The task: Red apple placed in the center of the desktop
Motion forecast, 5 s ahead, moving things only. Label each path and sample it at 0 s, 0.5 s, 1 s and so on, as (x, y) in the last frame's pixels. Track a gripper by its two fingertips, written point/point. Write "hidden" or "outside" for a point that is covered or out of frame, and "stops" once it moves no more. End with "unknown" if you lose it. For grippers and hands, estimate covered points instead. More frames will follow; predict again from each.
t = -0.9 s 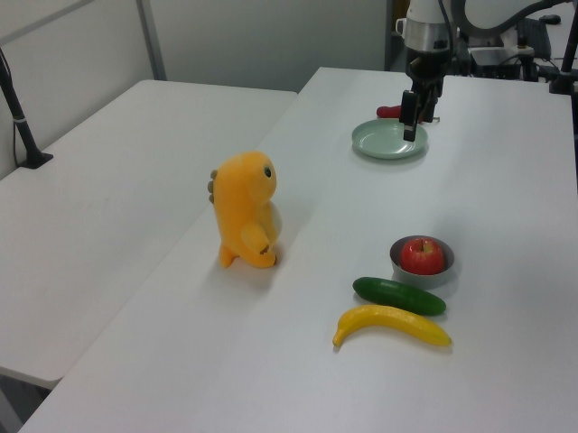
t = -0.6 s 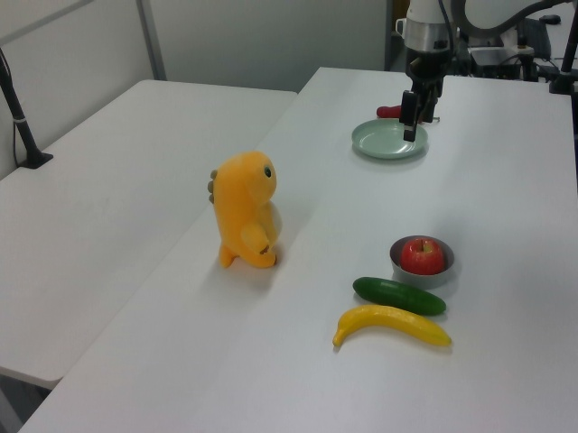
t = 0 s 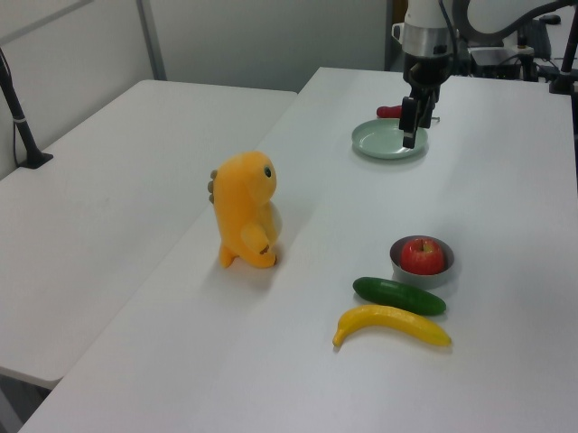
red apple: (422, 259) (422, 259) (422, 259) (422, 259) (422, 259) (421, 259) (417, 253) (402, 226) (395, 186) (384, 178) (381, 186)
gripper: (425, 129)/(410, 148) (426, 156)/(417, 178) (434, 200)/(432, 227) (432, 228)/(436, 259) (427, 233)/(432, 265) (427, 242)/(430, 265) (425, 240)/(428, 262) (411, 212)/(413, 233) (404, 172)/(402, 191) (400, 158)/(394, 174) (391, 178)/(385, 194)

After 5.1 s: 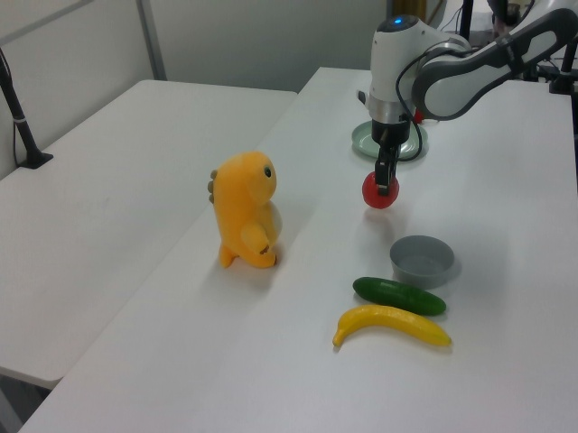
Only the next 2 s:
gripper: (391, 178)/(385, 194) (393, 171)/(384, 195) (393, 165)/(383, 188) (412, 118)/(398, 141) (428, 96)/(410, 114)

